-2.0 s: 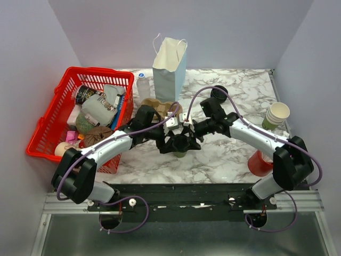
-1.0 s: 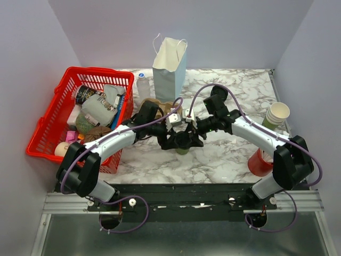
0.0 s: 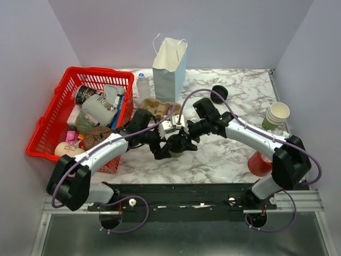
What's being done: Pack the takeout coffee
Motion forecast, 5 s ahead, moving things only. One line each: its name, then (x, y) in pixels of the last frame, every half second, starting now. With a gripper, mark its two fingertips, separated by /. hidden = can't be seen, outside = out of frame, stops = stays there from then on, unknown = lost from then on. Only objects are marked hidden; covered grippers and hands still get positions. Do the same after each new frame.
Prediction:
black cup lid: (176, 143) (176, 137) (174, 139) stops
robot's left gripper: (167, 141)/(172, 156) (163, 133)/(170, 147) (161, 125)/(171, 135) (162, 124)/(173, 129) (162, 131)/(172, 133) (164, 133)/(174, 136) (159, 130)/(169, 133) (156, 133)/(166, 134) (156, 132)/(166, 133) (152, 132)/(163, 133) (154, 133)/(164, 134)
robot's right gripper: (181, 149)/(180, 135) (189, 153)/(188, 138) (191, 154)/(191, 139) (188, 131)/(193, 124) (182, 127)/(185, 126) (180, 128)/(183, 128) (180, 132)/(182, 132) (184, 131)/(187, 131) (184, 136)/(186, 125) (177, 143)/(177, 127) (176, 146)/(174, 130)

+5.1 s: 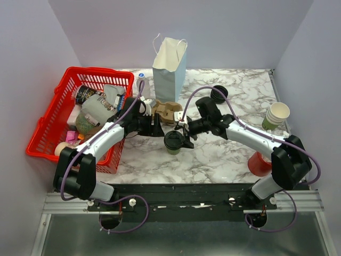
green paper cup: (173, 145) (173, 145) (173, 146) (172, 146) (171, 146) (169, 145) (163, 142) (165, 142) stops
black cup lid: (173, 140) (173, 141) (172, 141) (171, 141) (170, 142) (168, 141) (163, 140) (164, 138) stops
robot's left gripper: (154, 133)/(164, 134) (155, 132)/(165, 133) (155, 133)/(165, 134) (155, 134)/(164, 135) (155, 133)/(164, 134) (154, 129)/(165, 132) (154, 133)/(164, 138) (149, 135)/(160, 139) (148, 136)/(158, 141) (152, 137)/(163, 143) (151, 144)/(162, 150)
robot's right gripper: (176, 146)/(174, 130) (176, 148)/(174, 132) (175, 148)/(173, 133) (174, 148)/(172, 134) (172, 148)/(172, 134) (171, 149)/(171, 135) (166, 146)/(166, 132) (167, 144)/(167, 130) stops

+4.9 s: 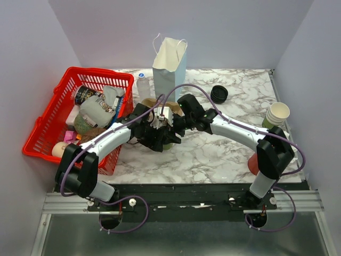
green paper cup: (166, 141) (166, 142) (168, 145) (168, 154) (171, 161) (173, 166) (173, 169) (173, 167) (171, 163) (170, 158) (168, 151)
black cup lid: (166, 135) (167, 136) (173, 138) (178, 141) hidden hidden hidden hidden hidden hidden hidden
robot's left gripper: (151, 144)/(162, 150) (149, 142)/(160, 151) (150, 140)/(159, 150) (151, 131)/(161, 143) (153, 133)/(161, 145) (182, 139)/(173, 157) (198, 159)/(184, 167) (193, 172)/(185, 176) (188, 177)/(183, 180) (193, 164)/(184, 173) (177, 154)/(174, 159)
robot's right gripper: (167, 143)/(168, 130) (167, 143)/(168, 128) (174, 148)/(176, 132) (177, 151)/(179, 136) (191, 137)/(196, 124) (209, 124)/(218, 116) (213, 121)/(222, 116) (213, 128)/(222, 124) (213, 132)/(222, 127) stops

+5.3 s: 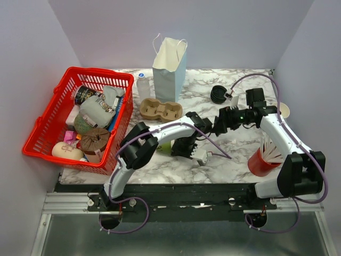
green paper cup: (167, 147) (180, 153) (192, 155) (192, 156) (196, 152) (197, 151) (196, 151) (195, 151) (193, 153) (191, 155) (191, 155)
black cup lid: hidden hidden hidden hidden hidden (204, 141) (201, 143) (199, 146) (196, 148) (193, 150) (192, 151)
robot's left gripper: (173, 156)/(173, 156) (191, 153)/(191, 153) (202, 157)/(202, 157) (203, 153)/(203, 164) (199, 112)/(206, 130) (171, 116)/(183, 123) (181, 127)/(189, 133) (183, 130)/(189, 137) (187, 135)/(192, 142) (187, 139)/(192, 144) (185, 143)/(190, 148)
robot's right gripper: (212, 130)/(221, 126) (217, 129)/(226, 123) (222, 136)/(230, 126) (222, 137)/(231, 127) (217, 141)/(221, 126) (205, 149)/(203, 133) (203, 151)/(198, 134) (203, 153)/(197, 135) (202, 156)/(196, 138) (200, 159)/(195, 141) (200, 160)/(196, 141)

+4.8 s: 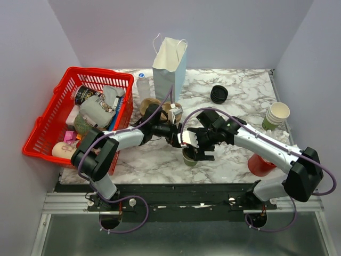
green paper cup: (191, 155) (191, 155) (192, 155) (192, 155) (192, 156) (190, 157) (188, 159) (185, 161) stops
black cup lid: (192, 151) (191, 151) (192, 151) (193, 150) (192, 151) (191, 153) (188, 154) (185, 157) stops
robot's left gripper: (186, 141)/(191, 147) (185, 144)/(190, 149) (186, 141)/(191, 147) (186, 142)/(190, 148) (186, 141)/(191, 147) (184, 143)/(189, 148) (181, 144)/(186, 149) (180, 142)/(185, 147) (173, 139)/(179, 146) (170, 148)/(175, 154) (173, 148)/(177, 152)
robot's right gripper: (200, 160)/(196, 141) (203, 159)/(199, 140) (209, 145)/(211, 128) (202, 144)/(205, 133) (203, 143)/(206, 134) (199, 146)/(201, 137) (198, 148)/(199, 138) (200, 146)/(202, 135) (196, 154)/(195, 137) (191, 163)/(183, 145) (190, 164)/(181, 147)

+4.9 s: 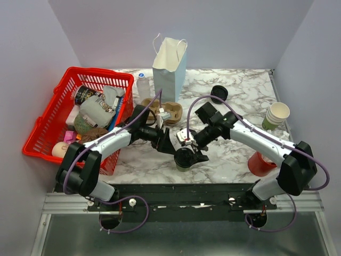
green paper cup: (184, 161) (184, 161) (184, 161) (183, 161) (182, 161) (181, 161) (181, 161) (181, 160) (179, 157) (175, 151) (162, 140)
black cup lid: (184, 157) (184, 157) (184, 157) (183, 157) (182, 158) (181, 157) (181, 157) (181, 156) (179, 153) (175, 147) (161, 136)
robot's left gripper: (172, 148)/(177, 153) (173, 149)/(178, 152) (174, 147)/(178, 151) (174, 149)/(178, 152) (175, 148)/(179, 151) (175, 147)/(178, 154) (176, 153)/(180, 159) (177, 152)/(180, 160) (176, 142)/(180, 152) (159, 120)/(167, 130) (147, 105)/(157, 116)
robot's right gripper: (190, 164)/(182, 147) (190, 163)/(181, 147) (189, 163)/(181, 148) (188, 163)/(181, 149) (187, 164)/(182, 149) (185, 162)/(181, 147) (185, 162)/(181, 147) (184, 162)/(181, 147) (183, 160)/(181, 143) (179, 155)/(176, 138) (166, 144)/(164, 129)

